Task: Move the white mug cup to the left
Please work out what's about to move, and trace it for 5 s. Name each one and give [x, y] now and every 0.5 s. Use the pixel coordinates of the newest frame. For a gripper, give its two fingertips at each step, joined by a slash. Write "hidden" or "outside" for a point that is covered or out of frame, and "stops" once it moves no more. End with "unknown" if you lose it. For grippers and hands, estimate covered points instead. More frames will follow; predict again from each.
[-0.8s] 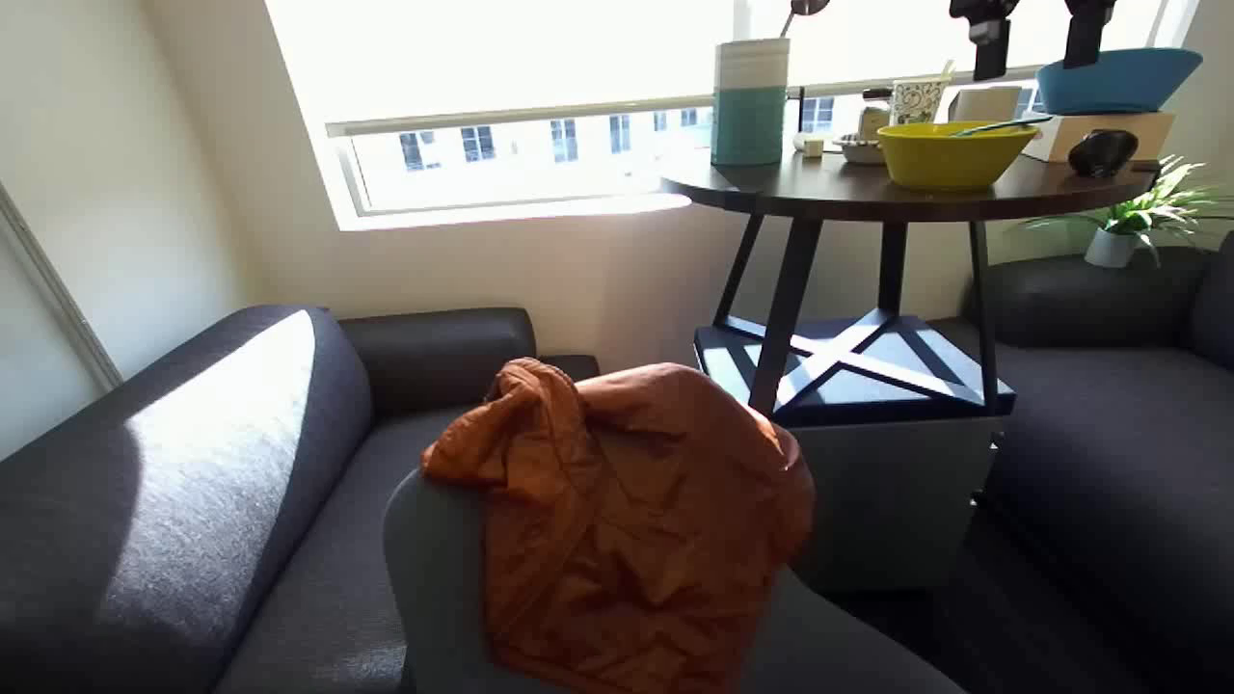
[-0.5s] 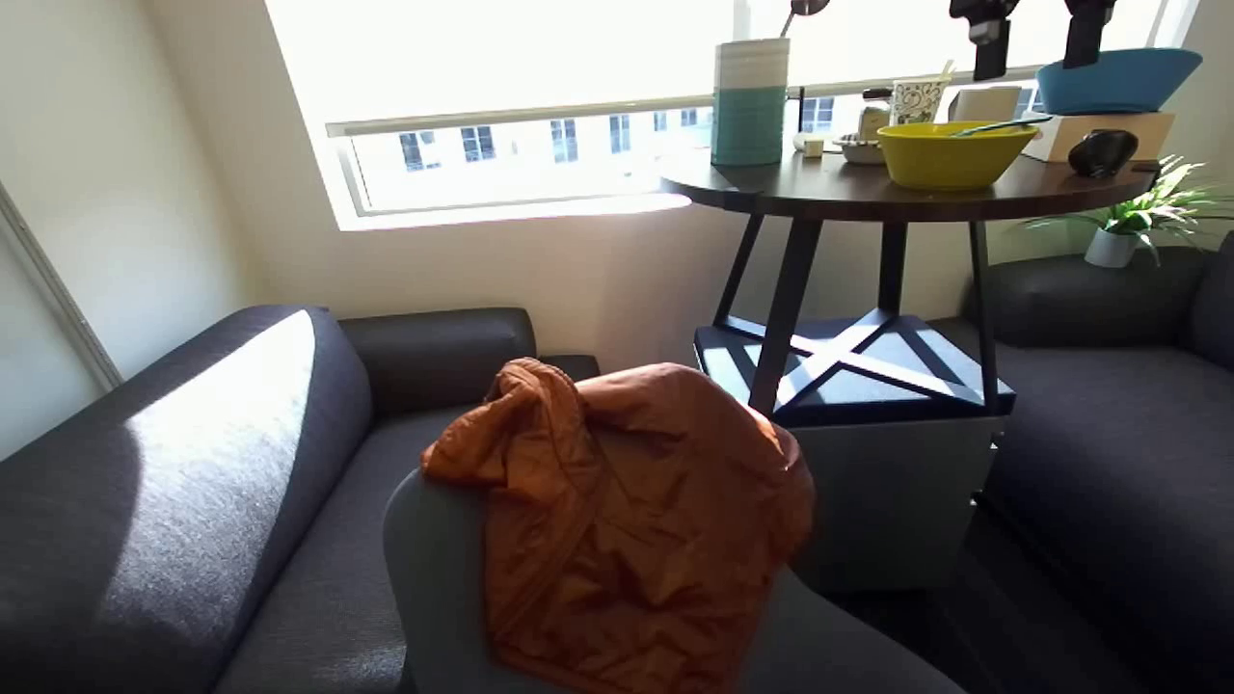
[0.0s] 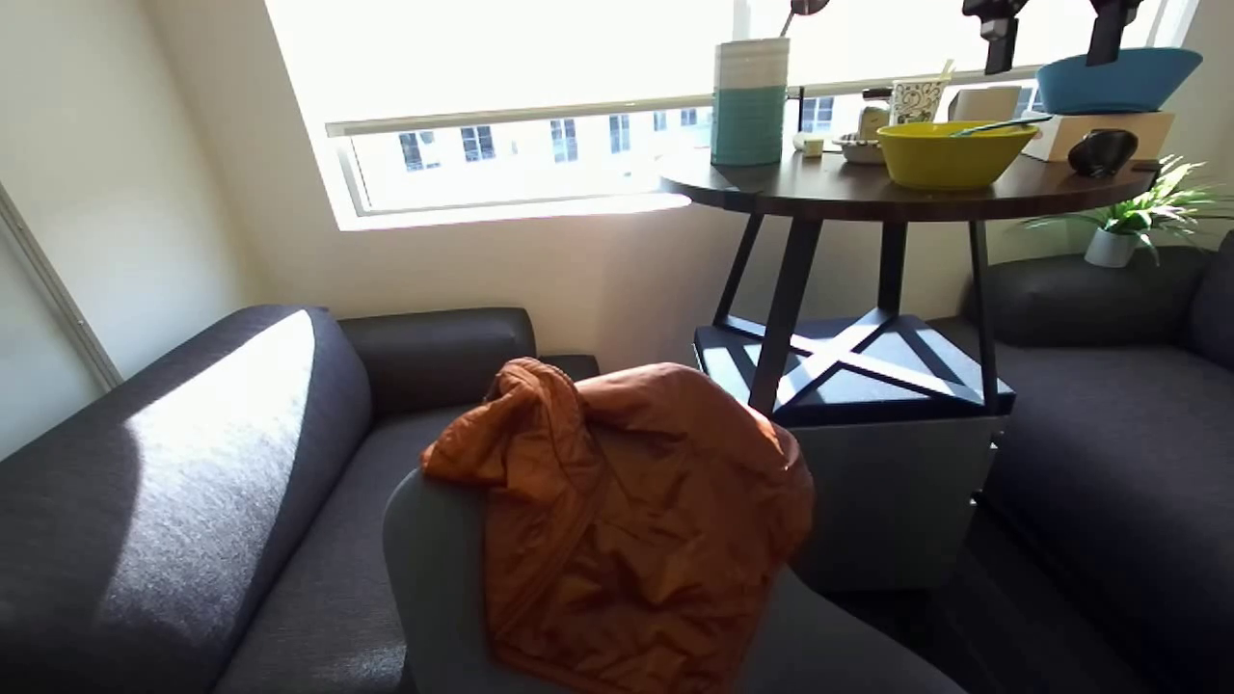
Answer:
white mug: [981, 120] [981, 120] [981, 120] [981, 120] [981, 120] [981, 120] [981, 120] [977, 121] [973, 117] [984, 82] [1010, 29]
gripper: [1099, 63]/[1003, 73] outside outside [1043, 8]/[967, 4] [999, 55]/[934, 60] [983, 67]/[923, 73] [984, 77]/[926, 85] [965, 110]/[929, 114] [949, 107]/[943, 108] [958, 79]/[953, 79] outside

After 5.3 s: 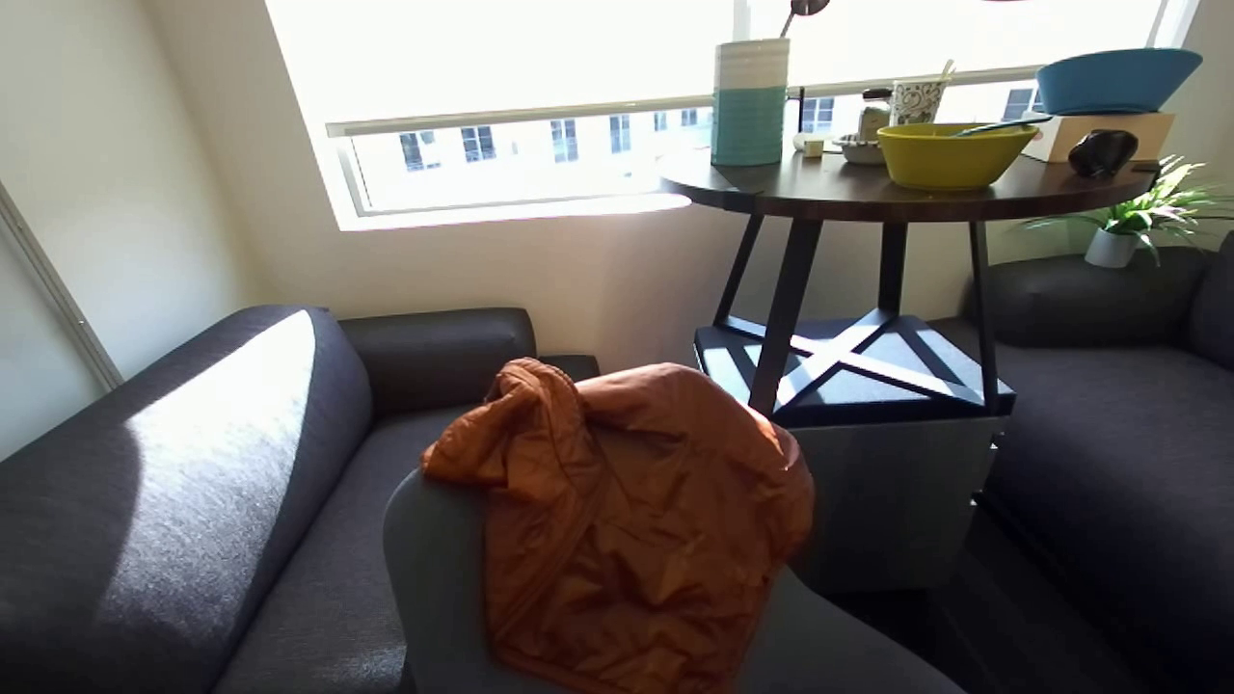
white mug: hidden [939, 0] [888, 31] [834, 64] [793, 94] [786, 111] [782, 125] [786, 138] stops
gripper: outside outside outside [806, 28]/[803, 28] [777, 82]/[775, 82] [771, 95]/[768, 95] [767, 113]/[765, 114] [773, 125]/[771, 125] [781, 110]/[766, 114] [825, 6]/[789, 5] outside

